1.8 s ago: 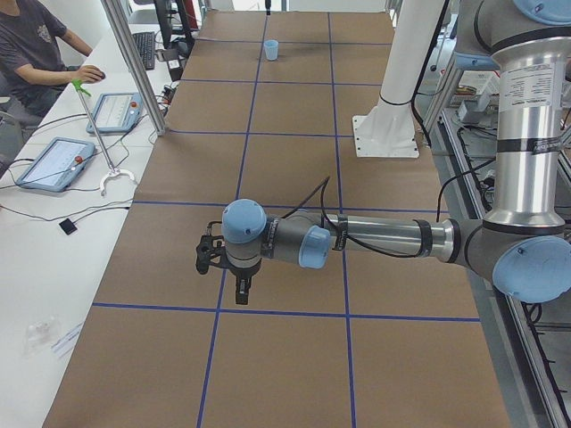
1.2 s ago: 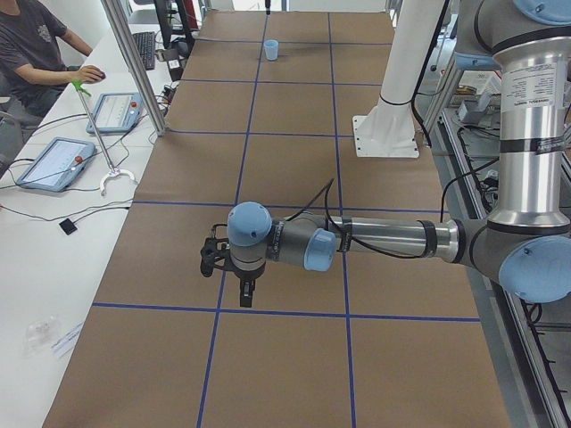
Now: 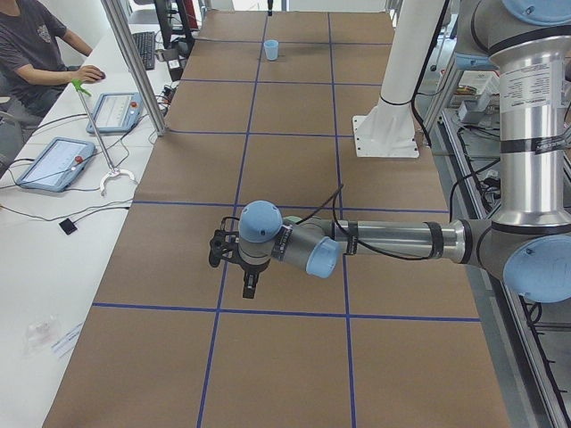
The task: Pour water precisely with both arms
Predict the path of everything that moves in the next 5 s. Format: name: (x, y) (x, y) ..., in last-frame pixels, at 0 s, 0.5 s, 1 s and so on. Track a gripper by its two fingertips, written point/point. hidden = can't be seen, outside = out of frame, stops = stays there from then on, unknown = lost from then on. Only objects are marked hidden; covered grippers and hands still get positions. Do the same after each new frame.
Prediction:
pale green bowl: (295, 233) (295, 233) (295, 233) (295, 233) (295, 233) (295, 233) hidden hidden (284, 193) (276, 174) (275, 154)
robot's left gripper: (249, 289)/(255, 259) (263, 266)/(267, 240) (276, 254)/(281, 230) (286, 255)/(291, 233) (287, 257)/(292, 237) (288, 255)/(292, 240) (289, 247)/(290, 245) (294, 231)/(294, 230) (283, 210)/(283, 210) (275, 187)/(275, 187) (276, 152)/(276, 152)

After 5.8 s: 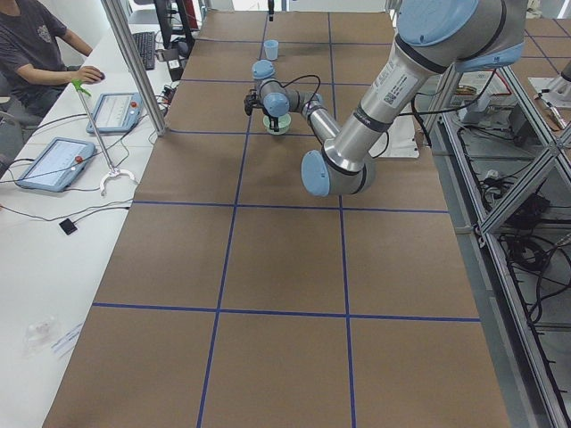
robot's left gripper: (277, 131)/(277, 131) (279, 133)/(279, 133) (279, 137)/(279, 132) (273, 131)/(275, 117) (266, 126)/(267, 111) stops
robot's right gripper: (273, 21)/(272, 15) (273, 21)/(272, 15) (273, 21)/(272, 15) (273, 21)/(272, 15) (277, 24)/(274, 19) (281, 32)/(274, 27) (283, 34)/(274, 28) (282, 36)/(273, 31) (282, 40)/(274, 33) (282, 43)/(274, 37) (283, 47)/(274, 40)

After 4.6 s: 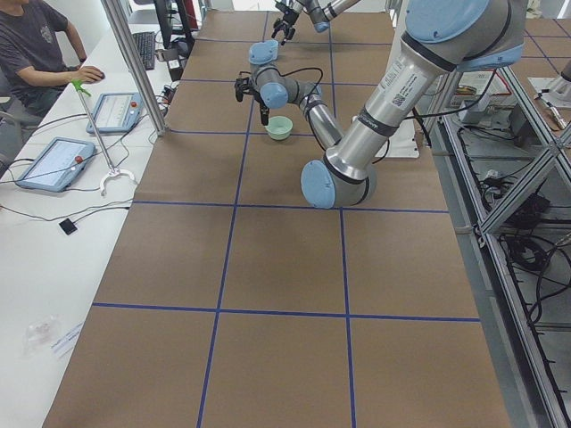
light blue cup: (271, 50) (271, 50) (271, 50) (271, 50) (271, 50) (271, 50) hidden hidden hidden (279, 88) (283, 92)
robot's left gripper: (266, 125)/(266, 109) (266, 125)/(266, 109) (265, 123)/(266, 107) (265, 121)/(265, 104) (265, 120)/(265, 104) (265, 120)/(266, 103) (266, 119)/(266, 103) (265, 120)/(265, 103) (258, 128)/(258, 111) (252, 142)/(252, 125) (248, 148)/(249, 131)
robot's right gripper: (283, 44)/(274, 37) (283, 47)/(274, 40) (281, 49)/(273, 42) (280, 50)/(272, 42) (278, 51)/(270, 44) (276, 53)/(268, 45) (274, 53)/(268, 47) (264, 54)/(258, 49) (254, 67)/(248, 61) (275, 91)/(268, 82) (291, 103)/(283, 93)

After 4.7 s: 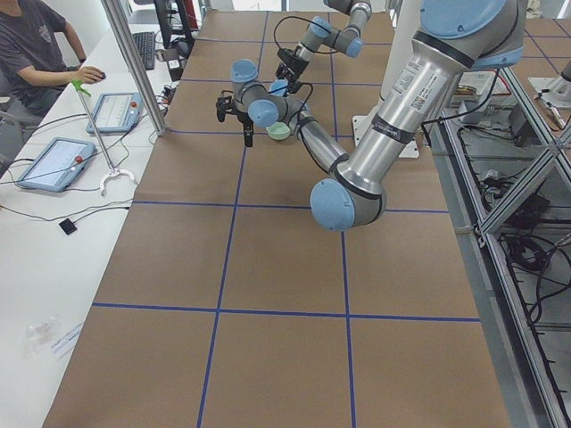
light blue cup: (279, 88) (285, 94) (289, 98) (288, 101) (287, 103) hidden hidden hidden hidden hidden hidden
robot's right gripper: (284, 98)/(276, 88) (294, 105)/(285, 95) (295, 108)/(285, 98) (295, 109)/(285, 99) (294, 110)/(283, 100) (292, 110)/(281, 101) (290, 109)/(279, 100) stops

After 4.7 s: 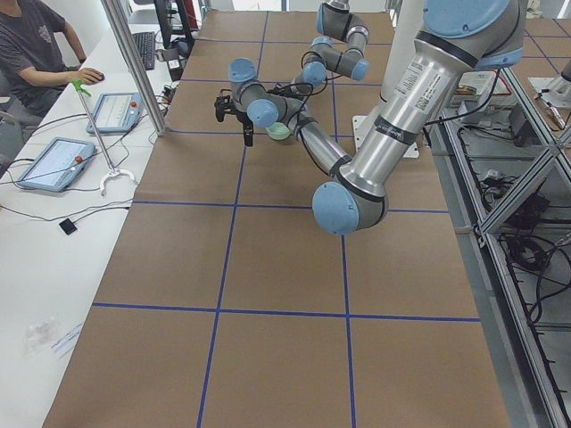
light blue cup: hidden hidden hidden hidden hidden (269, 59) (272, 54) (275, 50) stops
robot's right gripper: (287, 108)/(275, 100) (287, 109)/(275, 101) (287, 108)/(276, 99) (282, 94)/(273, 84) (276, 82)/(269, 73) (274, 63)/(267, 55) (277, 55)/(272, 49) (279, 50)/(274, 45) stops

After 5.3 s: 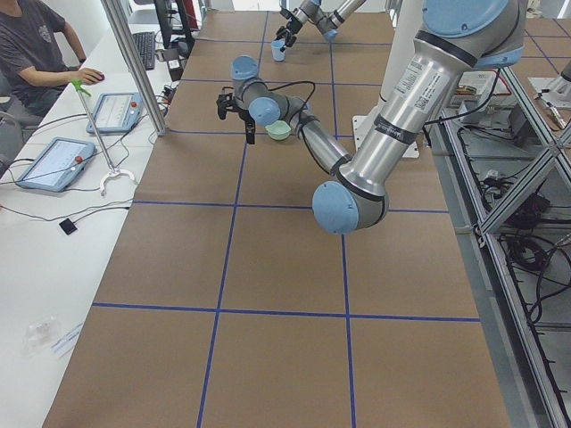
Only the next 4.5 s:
pale green bowl: (278, 128) (278, 128) (278, 128) (278, 128) (278, 128) (278, 128) (278, 128) (277, 128) (265, 129) (254, 131)
robot's left gripper: (252, 144)/(252, 126) (256, 142)/(256, 124) (275, 141)/(274, 125) (289, 141)/(289, 125) (287, 139)/(287, 124) (284, 142)/(284, 127) (281, 142)/(280, 128) (278, 139)/(277, 134) (274, 131)/(274, 131) (259, 133)/(259, 133)
robot's right gripper: (282, 51)/(275, 44) (282, 49)/(276, 43) (282, 47)/(276, 40) (279, 37)/(272, 31) (270, 29)/(265, 24) (265, 24)/(263, 19) (264, 15)/(262, 11) (265, 12)/(264, 9) stops

